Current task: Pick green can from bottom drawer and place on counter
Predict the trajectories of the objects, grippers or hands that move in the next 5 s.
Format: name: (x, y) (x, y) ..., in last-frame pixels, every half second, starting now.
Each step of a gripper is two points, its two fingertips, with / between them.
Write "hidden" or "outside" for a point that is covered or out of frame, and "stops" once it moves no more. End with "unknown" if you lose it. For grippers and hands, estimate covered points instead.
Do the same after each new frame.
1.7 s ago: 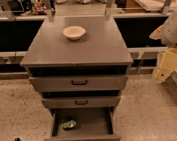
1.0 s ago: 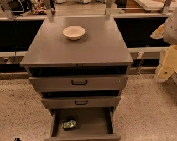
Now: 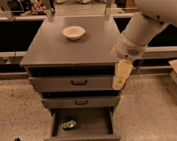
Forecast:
robot gripper: (111, 53)/(116, 88) (108, 62)/(111, 96) (108, 64)/(108, 98) (103, 67)/(102, 101) (90, 77)/(88, 113) (87, 76)/(86, 112) (85, 83)/(84, 117) (84, 89)/(83, 122) (83, 89)/(81, 120) (83, 90)/(80, 120) (85, 94)/(82, 122)

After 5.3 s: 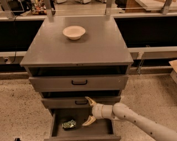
robot gripper: (85, 97)/(83, 125) (85, 97)/(82, 123) (85, 98)/(81, 120) (85, 98)/(81, 117) (83, 98)/(82, 119) (82, 99)/(83, 123) (80, 99)/(84, 128) (78, 103)/(85, 131) (79, 107)/(85, 135) (81, 112)/(86, 139) (83, 113)/(85, 140)

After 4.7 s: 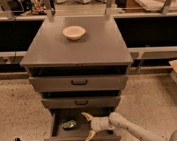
robot gripper: (82, 113)/(86, 140) (84, 113)/(84, 140) (85, 114)/(83, 140) (85, 114)/(81, 138) (83, 112)/(79, 135) (80, 111)/(76, 132) (78, 112)/(74, 130) (75, 114)/(73, 129) (74, 115)/(72, 130) (74, 117)/(72, 128) (73, 118)/(72, 127)

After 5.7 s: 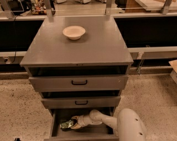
green can: (67, 124) (68, 124) (69, 124) (71, 124) (71, 126) (69, 129) (70, 129) (72, 128) (77, 127) (82, 119) (84, 101)
robot gripper: (72, 118)/(71, 128) (72, 118)/(72, 127) (74, 117)/(74, 128) (77, 117)/(76, 128) (77, 119)/(76, 130) (75, 121)/(75, 133) (76, 120)/(76, 133) (77, 119)/(78, 133) (83, 117)/(84, 132) (89, 108)/(90, 125) (92, 91)/(92, 108)

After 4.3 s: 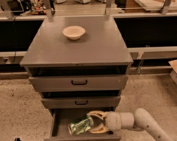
green can: (81, 125) (83, 107) (85, 89) (87, 72) (84, 66) (80, 62) (81, 50) (83, 40) (87, 37) (88, 41) (90, 45)
robot gripper: (87, 114)/(89, 131) (91, 97)/(91, 114) (95, 79)/(93, 97) (97, 62)/(94, 80) (93, 56)/(91, 73) (90, 52)/(88, 69) (92, 41)/(88, 58) (96, 33)/(89, 49) (99, 32)/(92, 45) (100, 37)/(93, 48) (101, 41)/(94, 50)

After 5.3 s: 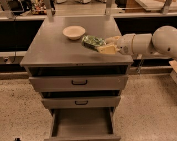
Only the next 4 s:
green can: (94, 44) (97, 44) (98, 46) (99, 49) stops
robot gripper: (105, 40)/(98, 49) (108, 40)/(101, 49) (109, 43)/(101, 51) (109, 46)/(102, 54) (108, 46)/(101, 54) (114, 43)/(100, 58) (116, 42)/(100, 60) (115, 36)/(98, 62) (115, 30)/(97, 63)

